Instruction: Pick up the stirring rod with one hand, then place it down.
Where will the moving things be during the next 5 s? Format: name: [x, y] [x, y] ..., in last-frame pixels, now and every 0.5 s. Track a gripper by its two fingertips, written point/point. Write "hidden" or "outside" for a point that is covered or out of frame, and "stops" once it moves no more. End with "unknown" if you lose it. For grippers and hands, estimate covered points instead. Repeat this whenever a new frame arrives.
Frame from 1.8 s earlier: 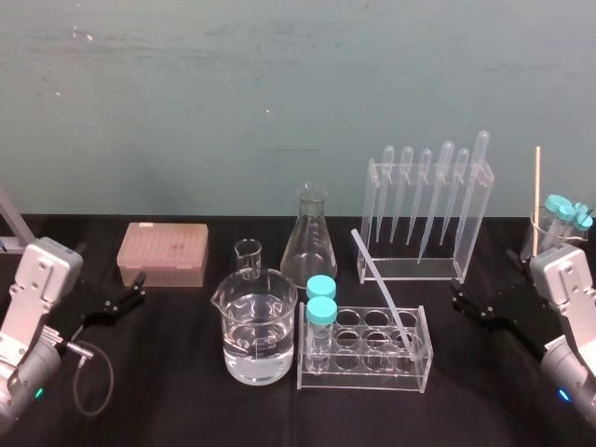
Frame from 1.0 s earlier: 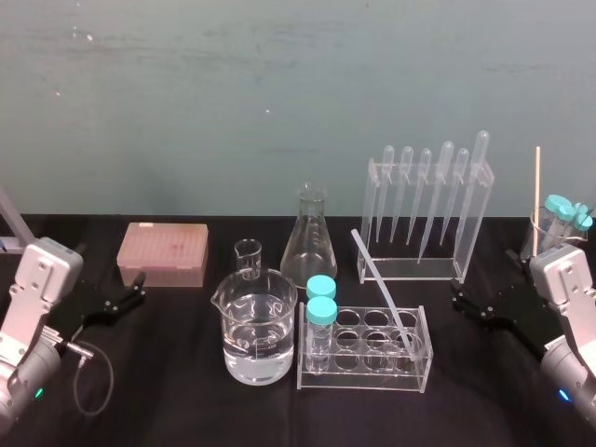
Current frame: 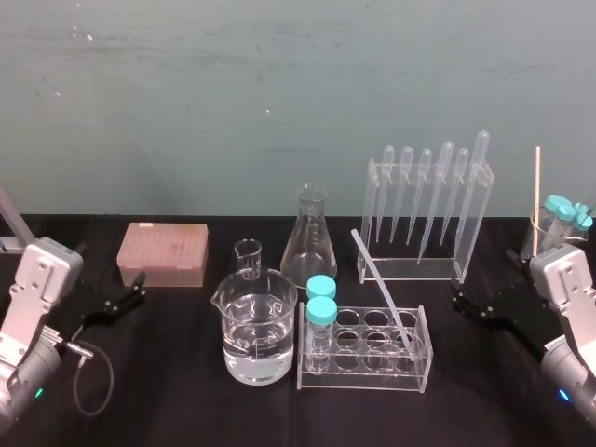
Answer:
robot's right gripper: [452, 279]/[503, 253] [452, 279]/[503, 253] [457, 270]/[509, 245] [481, 173]/[547, 148] [392, 181]/[445, 147] [344, 240]/[384, 209] [347, 256]/[386, 231] [344, 258]/[382, 232] [348, 254]/[378, 234] [359, 248]/[370, 240] [369, 239]/[372, 237]

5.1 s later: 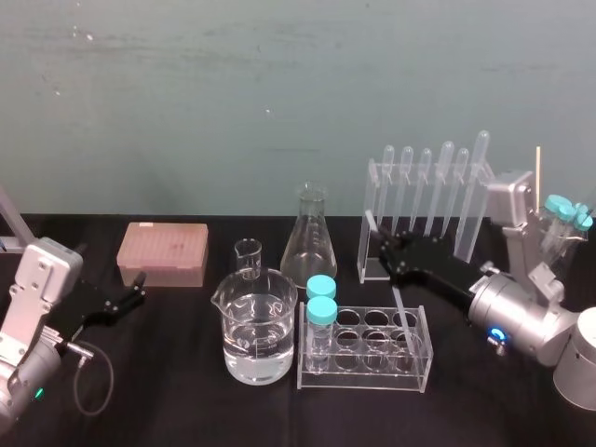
translucent white stirring rod: [391, 282] [402, 210] [430, 198] stops
robot's right gripper: [371, 233]/[374, 231] [399, 159]/[402, 157] [433, 154]/[437, 152] stops

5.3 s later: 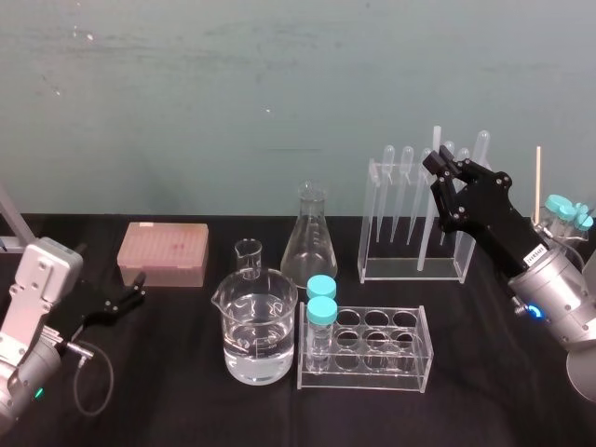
translucent white stirring rod: [429, 198] [424, 210] [412, 236] [401, 256] [391, 277] [386, 286] [385, 290] stops
robot's right gripper: [430, 152]/[434, 150] [423, 162]/[427, 159] [406, 190]/[409, 187] [385, 218]/[388, 215] [371, 236]/[373, 233] [370, 238]/[372, 236] [362, 240]/[375, 228] [354, 247]/[382, 220] [422, 160]/[471, 139] [422, 249]/[467, 229] [419, 252]/[463, 231]

